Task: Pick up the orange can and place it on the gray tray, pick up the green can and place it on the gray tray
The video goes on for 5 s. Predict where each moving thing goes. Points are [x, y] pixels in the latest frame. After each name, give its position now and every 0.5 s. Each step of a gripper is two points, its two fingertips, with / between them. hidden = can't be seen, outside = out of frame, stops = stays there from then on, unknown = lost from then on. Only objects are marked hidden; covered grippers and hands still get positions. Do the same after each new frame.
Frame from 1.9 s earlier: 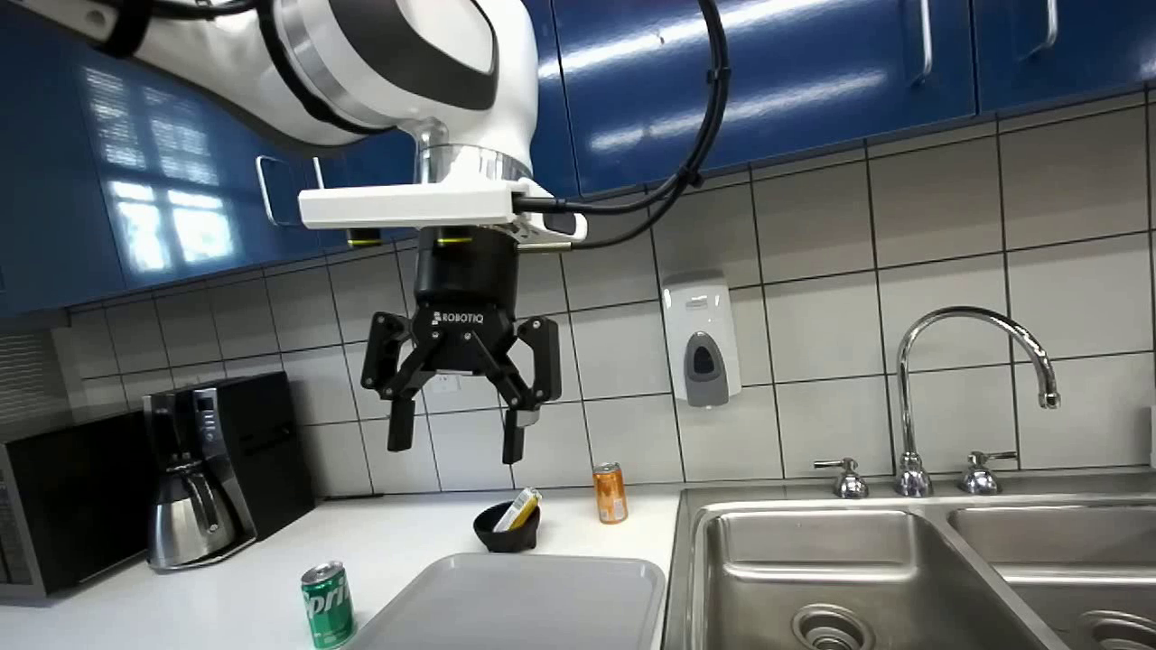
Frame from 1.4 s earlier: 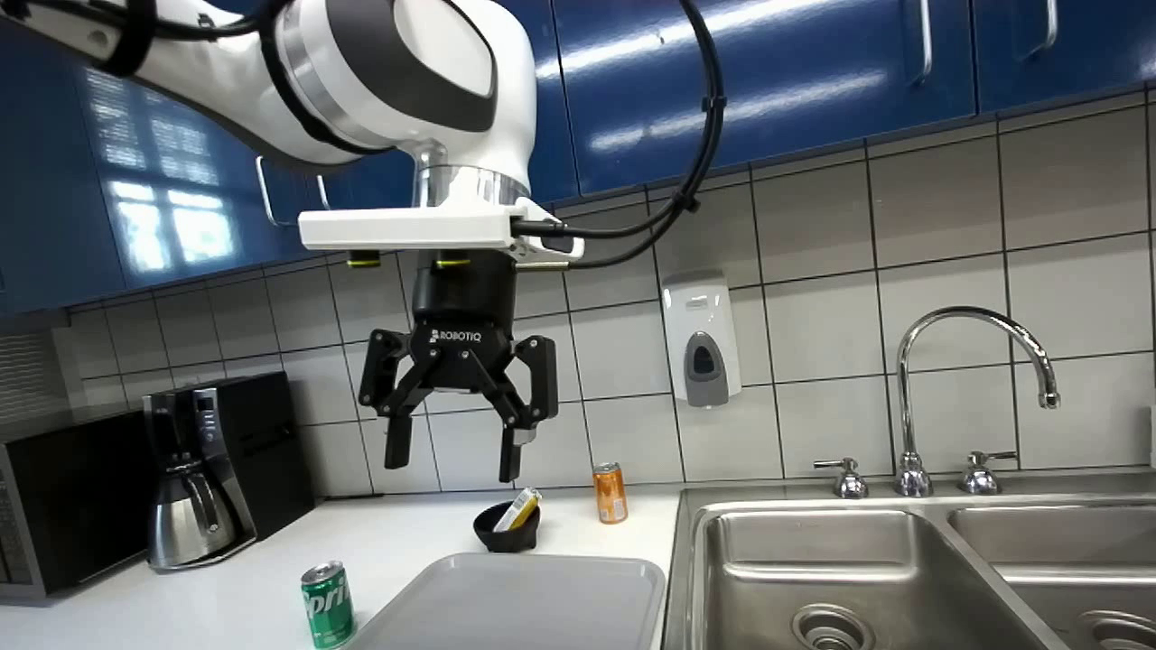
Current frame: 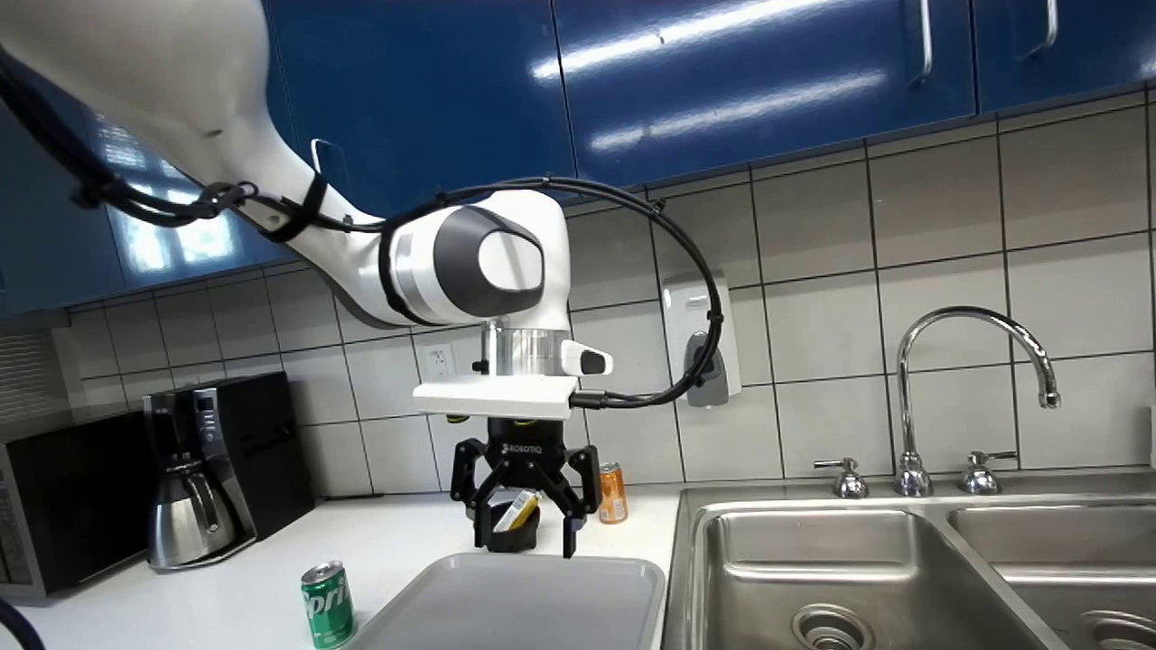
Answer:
gripper: [569, 554]/[486, 547] [584, 530]/[512, 524] [607, 504]/[543, 503] [634, 501]/[575, 503] [643, 494]/[588, 497] [645, 481]/[593, 484] [634, 471]/[584, 473] stops

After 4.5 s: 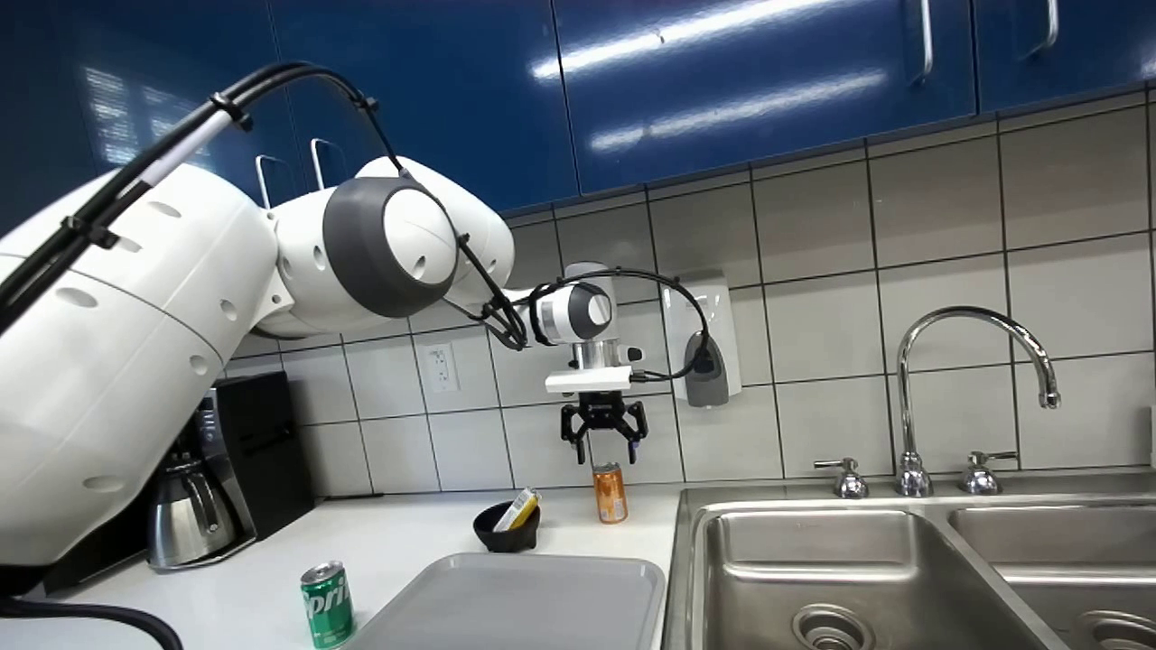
gripper: [632, 462]/[584, 464] [632, 464]/[585, 465] [628, 472]/[580, 474] [626, 482]/[580, 485] [628, 483]/[582, 487] [629, 481]/[584, 485] [630, 481]/[586, 485] [632, 484]/[588, 488] stops

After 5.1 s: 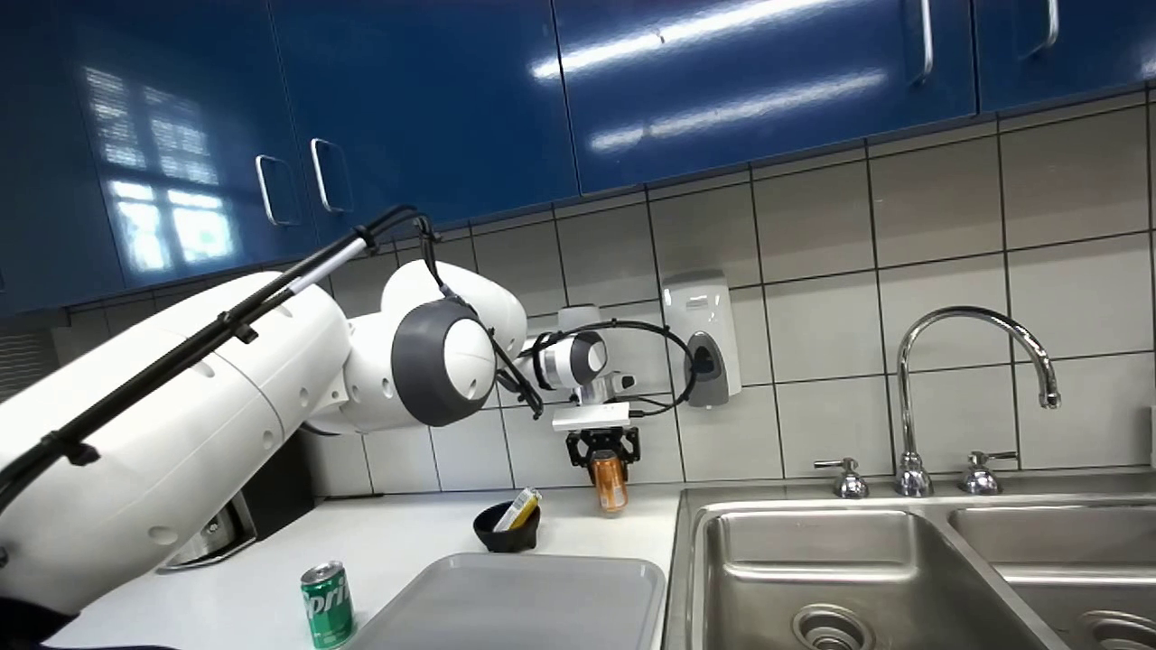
orange can: [609, 480] [612, 468] [605, 472] [598, 477] [584, 502] [561, 527] [556, 547] [556, 560] stops
gripper: [626, 481]/[596, 484] [630, 468]/[600, 472] [628, 474]/[598, 477] [617, 477]/[585, 480] [605, 501]/[570, 505] [584, 525]/[547, 529] [578, 549]/[540, 552] [578, 557]/[541, 560] [583, 561]/[535, 564] [587, 545]/[533, 549] [583, 525]/[529, 531]

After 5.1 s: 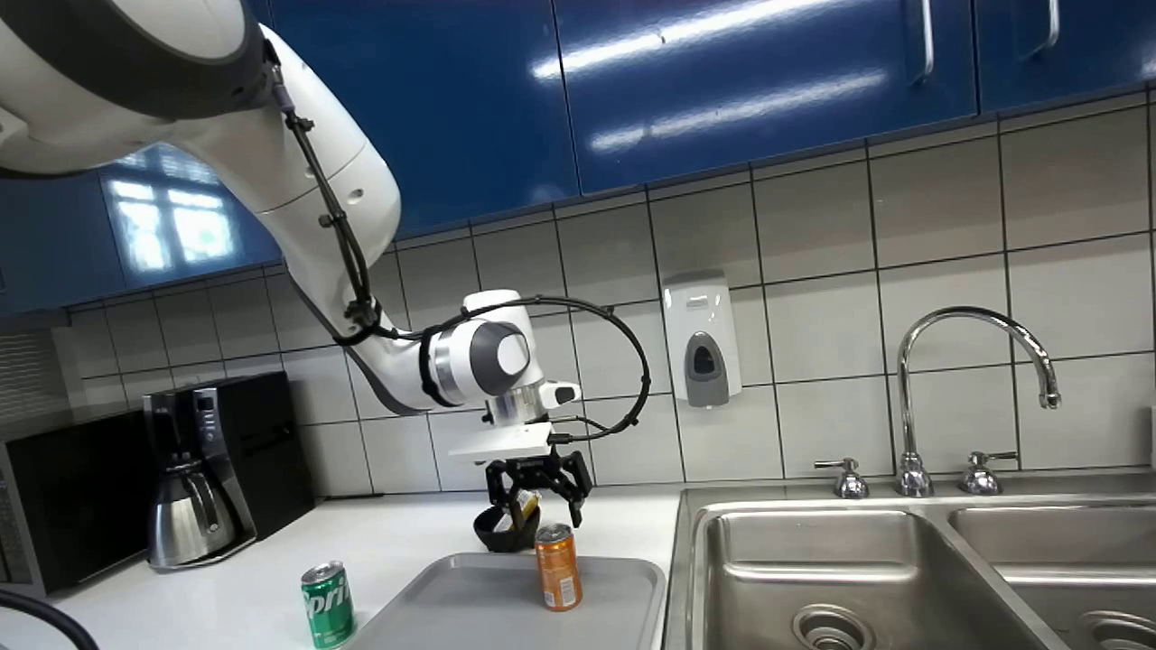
gripper: [577, 524]/[522, 529] [547, 518]/[490, 525] [523, 519]/[466, 528] [457, 525]/[405, 529] [405, 529]/[357, 533] [377, 531]/[328, 535] [353, 549]/[303, 552] [358, 562]/[308, 565] [356, 571]/[307, 575] [352, 576]/[301, 580] [353, 585]/[302, 590]

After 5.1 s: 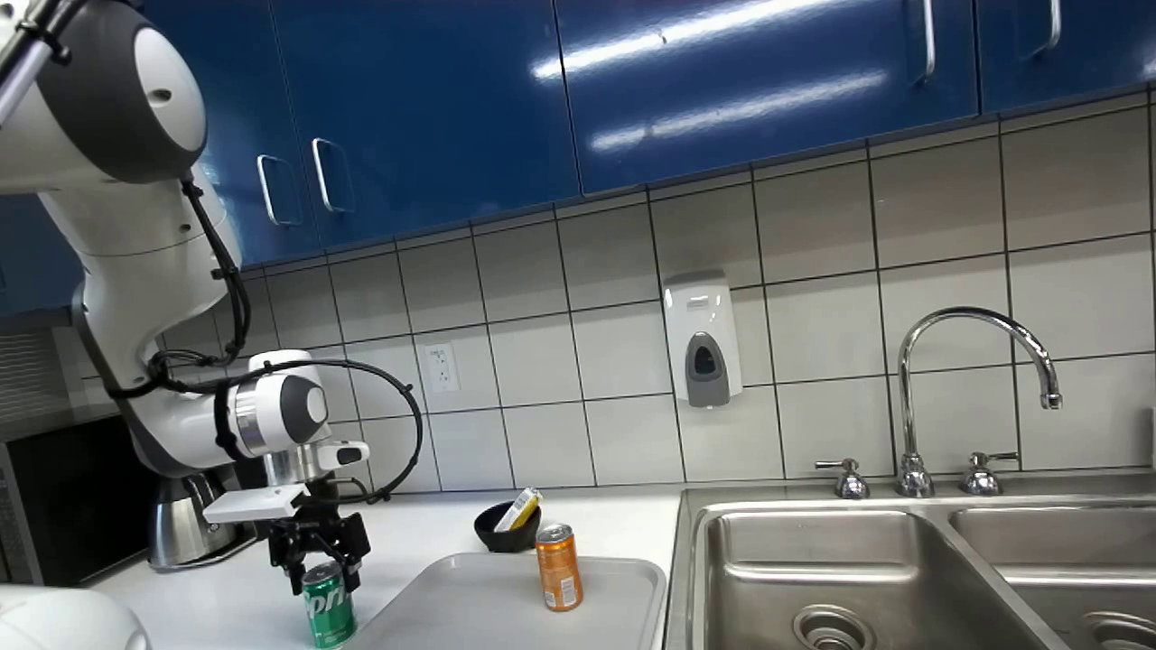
green Sprite can: [329, 605] [329, 605] [329, 605] [329, 605] [329, 605] [329, 605] [329, 605] [328, 605] [327, 605] [322, 588] [345, 554]
gripper: [353, 586]/[302, 591] [355, 595]/[304, 599] [355, 600]/[304, 605] [356, 602]/[305, 606] [357, 597]/[307, 601] [357, 598]/[307, 602] [357, 598]/[307, 602] [353, 604]/[312, 607] [349, 605]/[314, 609] [342, 589]/[306, 595] [364, 556]/[330, 561]

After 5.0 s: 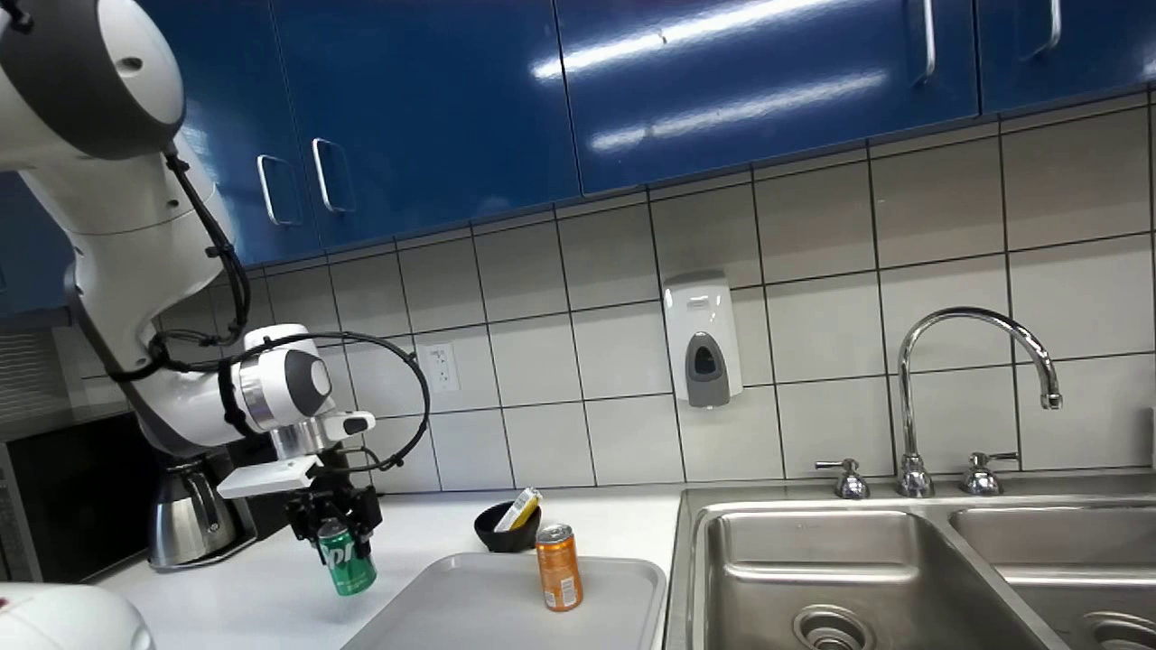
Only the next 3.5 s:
green Sprite can: [345, 554] [381, 558] [396, 574] [407, 591] [409, 599] stops
gripper: [364, 556]/[330, 561] [400, 555]/[367, 558] [420, 569]/[388, 572] [424, 590]/[392, 593] [428, 589]/[386, 592] [421, 548]/[374, 552] [415, 513]/[368, 521] [387, 517]/[338, 526]

